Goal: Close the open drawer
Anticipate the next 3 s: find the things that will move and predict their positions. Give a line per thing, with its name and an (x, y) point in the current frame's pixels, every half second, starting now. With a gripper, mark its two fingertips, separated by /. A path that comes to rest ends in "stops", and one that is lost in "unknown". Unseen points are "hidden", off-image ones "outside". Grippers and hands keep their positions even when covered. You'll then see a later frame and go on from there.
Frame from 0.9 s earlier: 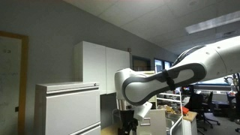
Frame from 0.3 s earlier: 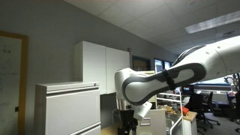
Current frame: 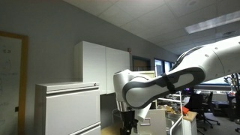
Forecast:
beige filing cabinet drawer: (144, 125) (144, 125) (144, 125) (144, 125) (144, 125) (143, 122) (141, 118)
gripper: (136, 132)/outside (137, 133)/outside (134, 132)/(134, 132) (132, 133)/(132, 133) (129, 127)/(129, 127) (127, 119)/(127, 119) (128, 113)/(128, 113)

